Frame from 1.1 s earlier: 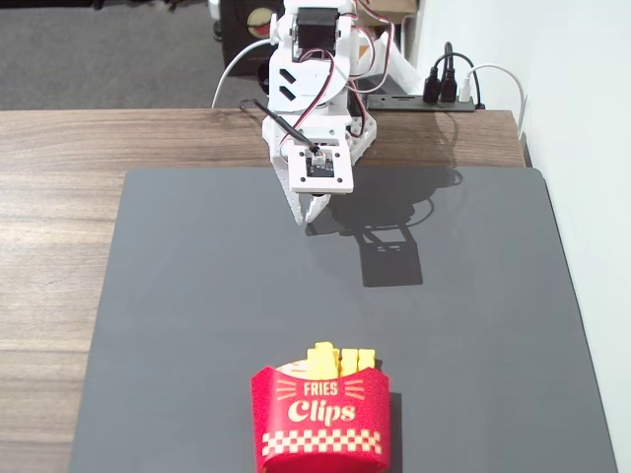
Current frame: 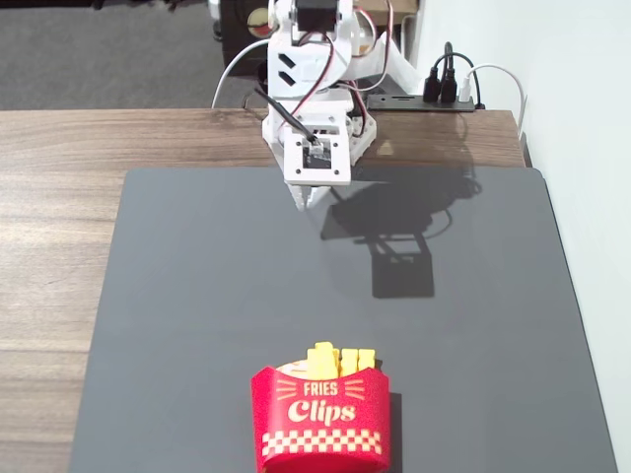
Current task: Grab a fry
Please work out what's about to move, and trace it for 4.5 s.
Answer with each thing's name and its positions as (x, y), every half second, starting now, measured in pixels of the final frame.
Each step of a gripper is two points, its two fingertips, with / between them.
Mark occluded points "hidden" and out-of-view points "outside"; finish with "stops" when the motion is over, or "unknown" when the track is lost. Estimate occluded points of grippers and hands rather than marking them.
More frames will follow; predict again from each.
yellow toy fry: (324, 385) (324, 385) (324, 385) (324, 385) hidden hidden hidden hidden hidden (287, 235)
gripper: (304, 208)/(304, 208) (278, 214)/(294, 216) (278, 270)/(315, 272) (289, 335)/(327, 335) (305, 364)/(342, 364) (313, 371)/(322, 371) (320, 368)/(327, 368) (319, 295)/(326, 295) (303, 231)/(310, 232) (281, 199)/(289, 200)

